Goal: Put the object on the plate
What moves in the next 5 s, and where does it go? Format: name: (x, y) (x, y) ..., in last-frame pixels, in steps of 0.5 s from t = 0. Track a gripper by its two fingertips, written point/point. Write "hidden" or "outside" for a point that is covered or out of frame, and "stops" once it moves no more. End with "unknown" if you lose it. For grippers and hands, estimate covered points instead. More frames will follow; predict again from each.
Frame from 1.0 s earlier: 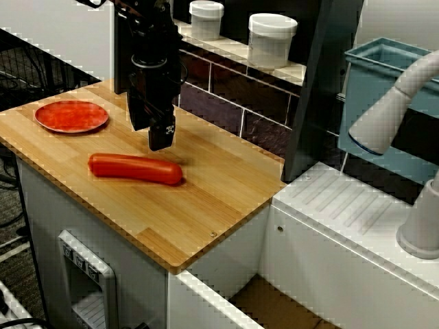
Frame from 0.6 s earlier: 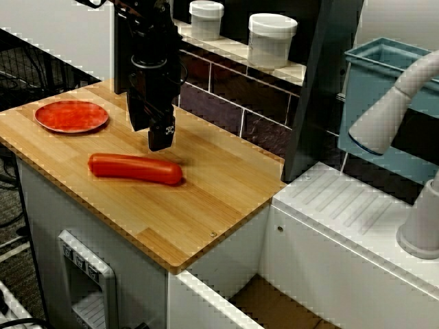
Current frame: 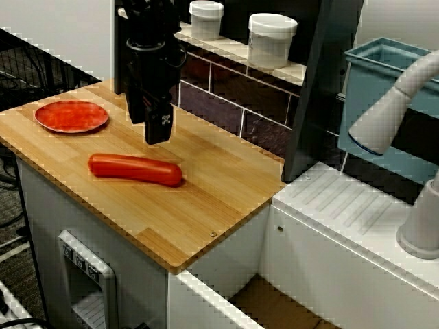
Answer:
red toy sausage: (135, 169) (135, 169) (135, 169) (135, 167) (134, 164) (133, 161) (102, 137) (64, 107) (43, 92) (59, 99) (60, 110)
black robot gripper: (158, 141)/(138, 121) (151, 133)/(137, 113) (128, 158)/(132, 132) (121, 168)/(131, 143) (124, 169)/(132, 148) (128, 169)/(132, 153) (100, 145)/(101, 131) (65, 115)/(62, 102) (45, 99)/(40, 87) (61, 107)/(55, 94) (63, 116)/(57, 104)

